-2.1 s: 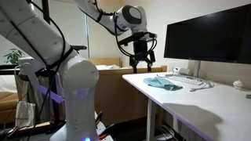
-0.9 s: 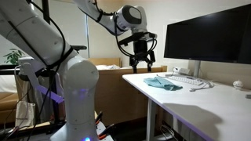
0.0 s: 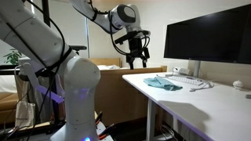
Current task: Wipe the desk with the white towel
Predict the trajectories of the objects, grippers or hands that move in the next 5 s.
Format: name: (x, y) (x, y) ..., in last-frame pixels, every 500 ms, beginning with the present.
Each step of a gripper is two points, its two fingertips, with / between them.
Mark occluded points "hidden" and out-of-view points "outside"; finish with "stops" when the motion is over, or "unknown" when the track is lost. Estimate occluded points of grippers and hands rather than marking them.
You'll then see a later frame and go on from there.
gripper: (145, 68)/(133, 70) (133, 61)/(125, 63) (135, 59)/(127, 61) (140, 62)/(132, 62) (144, 61)/(138, 61) (145, 59)/(139, 60) (153, 60)/(146, 60) (158, 62)/(152, 63) (163, 67)/(157, 68) (162, 72)/(156, 73) (159, 76)/(152, 75)

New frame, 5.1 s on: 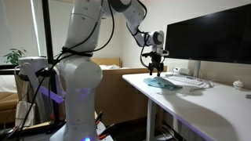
light blue towel: (162, 83) (162, 83) (162, 83) (162, 83) (162, 83) (162, 83) (161, 83) (158, 83) (153, 82) (148, 80) (144, 79)
gripper: (158, 76)/(151, 75) (159, 77)/(151, 75) (159, 77)/(152, 75) (164, 79)/(156, 77) (169, 82)/(161, 80) (167, 89)/(158, 86) (164, 91)/(158, 89) (161, 90)/(159, 89) (156, 88)/(156, 88) (149, 86)/(148, 85) (138, 83)/(138, 83)

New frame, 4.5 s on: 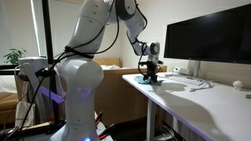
light blue towel: (148, 80) (144, 79) (141, 79) (143, 80) (148, 83) (164, 90) (184, 99) (202, 110) (217, 117) (230, 121) (231, 122)
gripper: (149, 86)/(149, 86) (139, 83)/(138, 83) (138, 83)/(138, 83) (144, 84)/(144, 84) (146, 88)/(146, 88) (162, 96)/(162, 96) (180, 106)/(180, 106) (196, 117)/(196, 117) (215, 124)/(215, 124) (229, 125)/(229, 125) (230, 125)/(230, 125)

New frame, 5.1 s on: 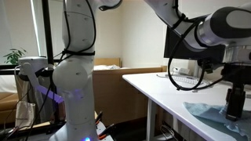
light blue towel: (231, 122) (235, 123) (239, 125) (245, 127) (248, 129) (248, 126) hidden hidden hidden hidden hidden
gripper: (230, 125)/(230, 125) (230, 130)/(230, 130) outside outside outside outside outside outside outside outside outside

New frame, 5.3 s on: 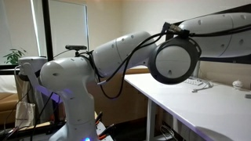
light blue towel: hidden hidden hidden hidden hidden hidden hidden (248, 112) (241, 107) (227, 101) (213, 97)
gripper: outside outside outside outside outside outside outside outside (226, 106)/(226, 106) (206, 98)/(206, 98) (192, 93)/(192, 93)

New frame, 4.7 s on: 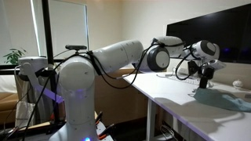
light blue towel: (221, 100) (209, 95) (199, 92) (190, 88) (187, 87) (182, 86) (176, 85) (164, 82) (154, 80) (149, 79) (146, 78)
gripper: (201, 96)/(201, 97) (189, 92)/(189, 92) (183, 89)/(182, 89) (176, 86)/(175, 87) (173, 86)/(173, 86) (168, 85)/(167, 85) (165, 85)/(164, 85) (151, 82)/(150, 82) (142, 80)/(141, 81) (138, 81)/(137, 81) (139, 81)/(138, 81)

